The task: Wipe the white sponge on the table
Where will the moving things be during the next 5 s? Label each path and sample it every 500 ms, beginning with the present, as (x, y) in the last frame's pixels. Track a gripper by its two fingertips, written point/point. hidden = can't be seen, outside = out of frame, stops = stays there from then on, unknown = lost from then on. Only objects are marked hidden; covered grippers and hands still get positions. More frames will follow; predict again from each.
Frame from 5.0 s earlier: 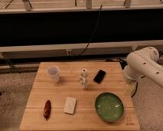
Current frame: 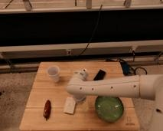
robot's right gripper: (85, 112)/(73, 98) (83, 112)/(70, 100) (83, 113)/(71, 101) (83, 114)/(70, 101) (83, 114)/(70, 102) (82, 114)/(69, 102) (82, 114)/(69, 103) stops

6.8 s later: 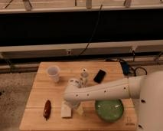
white sponge: (66, 109) (64, 111) (65, 113) (71, 111) (74, 109) (73, 106) (69, 106) (66, 110) (71, 111) (76, 107) (73, 104)
robot's right gripper: (80, 115)/(65, 105) (76, 115)/(64, 107) (71, 112)/(67, 110) (71, 110)/(70, 110) (80, 104)/(80, 103) (78, 102)/(77, 102) (71, 102)/(70, 101) (67, 105)/(66, 104) (73, 108)/(72, 107) (79, 104)/(78, 103) (75, 100)/(75, 99)

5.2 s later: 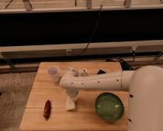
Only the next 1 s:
white sponge: (71, 103) (62, 107) (67, 112)
robot's right gripper: (73, 100)/(72, 99) (64, 103)/(63, 103) (67, 108)/(66, 108)

